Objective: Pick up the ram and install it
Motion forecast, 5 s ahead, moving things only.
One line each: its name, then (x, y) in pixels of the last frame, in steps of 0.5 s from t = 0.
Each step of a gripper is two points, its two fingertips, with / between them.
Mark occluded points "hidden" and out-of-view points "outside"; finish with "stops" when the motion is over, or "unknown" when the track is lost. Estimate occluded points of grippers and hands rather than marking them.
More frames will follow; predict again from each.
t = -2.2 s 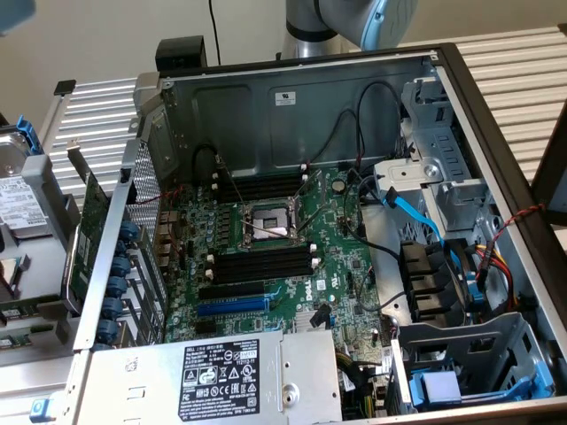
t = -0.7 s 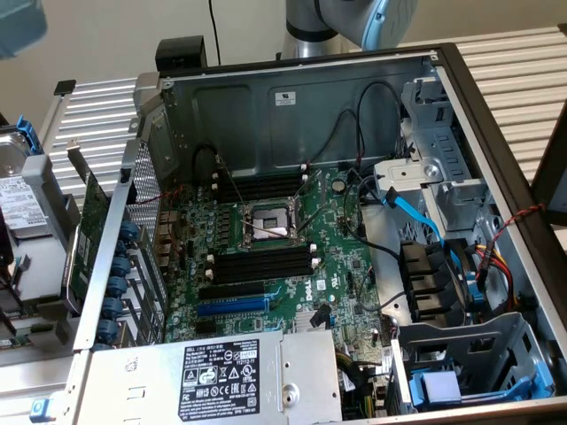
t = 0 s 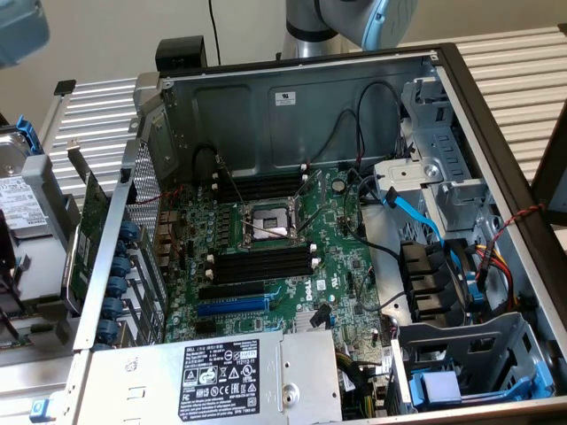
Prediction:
green RAM stick: (5, 337) (5, 337) (5, 337) (5, 337) (5, 337) (4, 334) (2, 327) (0, 314) (0, 301) (0, 287) (0, 268)
black two-finger gripper: (15, 323)/(26, 314) (17, 325)/(26, 317) (19, 328)/(27, 320) (21, 332)/(26, 324) (22, 333)/(24, 328) (19, 329)/(20, 325) (13, 322)/(15, 319) (3, 308)/(5, 305) outside outside outside

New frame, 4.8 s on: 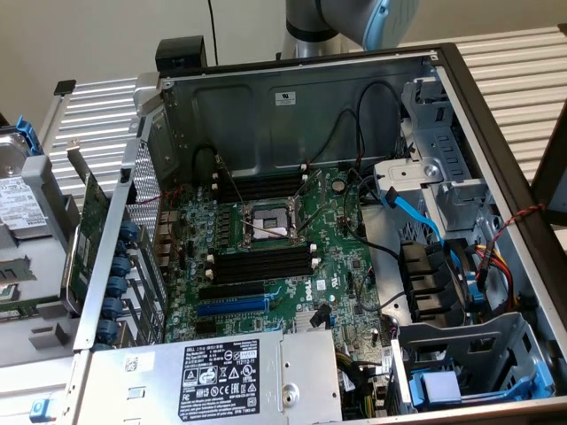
green RAM stick: (0, 275) (0, 256) (0, 237) (0, 218) (0, 193) (0, 171) (0, 154) (0, 150) (8, 147) (22, 143) (38, 139)
black two-finger gripper: outside outside outside outside outside outside (1, 147)/(2, 144) (8, 143)/(9, 140) (20, 140)/(21, 136) (34, 137)/(36, 133) (52, 132)/(54, 129)

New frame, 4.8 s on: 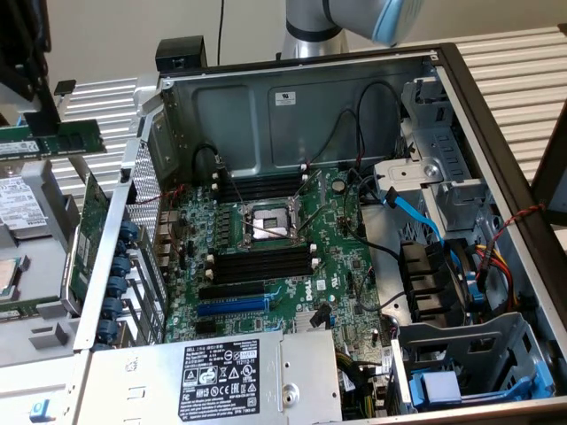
green RAM stick: (30, 141) (51, 136) (71, 131) (94, 127) (118, 123) (142, 119) (166, 115) (187, 111) (204, 107) (222, 103) (239, 100)
black two-finger gripper: (43, 135)/(45, 131) (66, 129)/(68, 125) (89, 123)/(90, 120) (113, 119)/(114, 115) (137, 115)/(138, 111) (161, 111)/(162, 107) (186, 107)/(187, 103) (207, 103)/(208, 99) (225, 99)/(225, 96) (242, 95)/(243, 92) (260, 92)/(260, 88)

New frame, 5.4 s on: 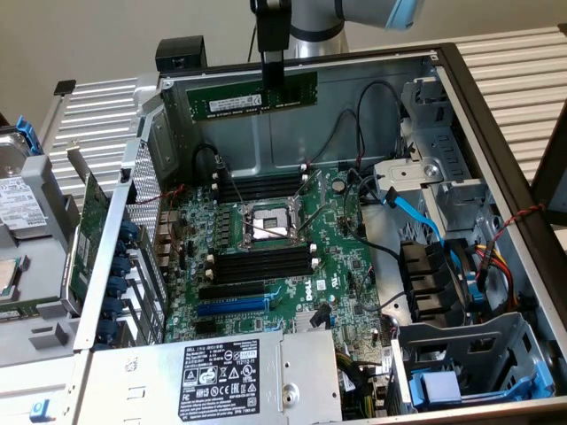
black two-finger gripper: (274, 89)/(274, 85) (275, 91)/(275, 87) (274, 92)/(274, 88) (272, 91)/(272, 88) (268, 90)/(268, 86) (267, 87)/(267, 83) (266, 84)/(266, 81) (264, 87)/(264, 84) (263, 90)/(263, 87) stops

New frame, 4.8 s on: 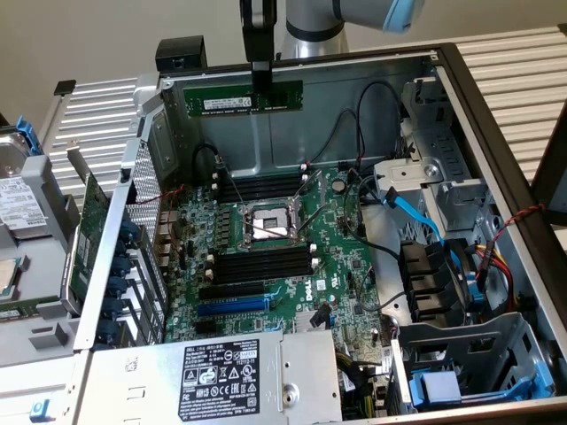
green RAM stick: (245, 98) (247, 100) (248, 102) (249, 107) (251, 115) (252, 123) (254, 134) (254, 144) (255, 154) (257, 161) (257, 166)
black two-finger gripper: (262, 92)/(262, 89) (264, 93)/(264, 90) (266, 96)/(266, 92) (268, 101)/(268, 98) (270, 109)/(270, 106) (272, 117)/(272, 114) (272, 128)/(272, 124) (273, 138)/(273, 135) (274, 148)/(274, 144) (275, 155)/(275, 152) (275, 160)/(275, 157)

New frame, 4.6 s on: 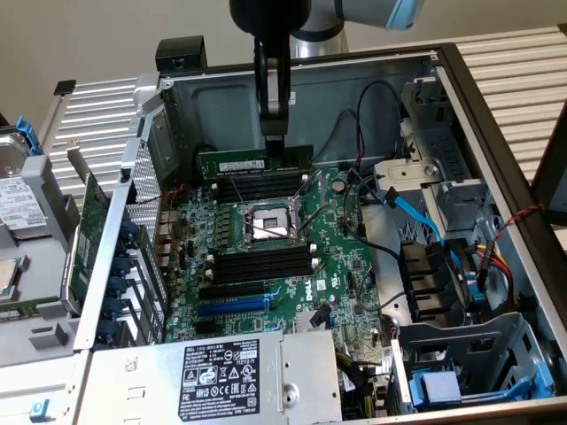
green RAM stick: (257, 162) (257, 167) (258, 172) (259, 179) (260, 187) (260, 193) (258, 200) (257, 206) (257, 210) (258, 216) (258, 220)
black two-finger gripper: (275, 157)/(275, 153) (275, 161)/(275, 158) (276, 166)/(276, 163) (276, 173)/(276, 170) (277, 181)/(277, 177) (277, 188)/(277, 184) (275, 195)/(275, 191) (273, 201)/(273, 197) (273, 205)/(273, 202) (273, 211)/(273, 208) (273, 216)/(273, 212)

